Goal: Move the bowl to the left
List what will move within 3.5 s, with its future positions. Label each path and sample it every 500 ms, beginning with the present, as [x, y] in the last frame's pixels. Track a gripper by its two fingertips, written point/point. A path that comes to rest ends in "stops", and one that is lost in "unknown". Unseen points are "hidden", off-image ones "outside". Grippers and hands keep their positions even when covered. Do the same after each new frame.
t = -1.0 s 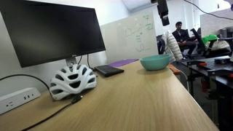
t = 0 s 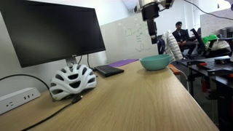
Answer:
teal bowl: [156, 62] [156, 62] [156, 62] [151, 64] [145, 66] [137, 72] [130, 80] [123, 88]
gripper: [155, 42]/[155, 44] [153, 59]/[152, 63] [149, 67]/[148, 71] [147, 69]/[147, 71] [140, 69]/[140, 69] [126, 78]/[125, 79] [115, 91]/[115, 91] [108, 99]/[105, 103]

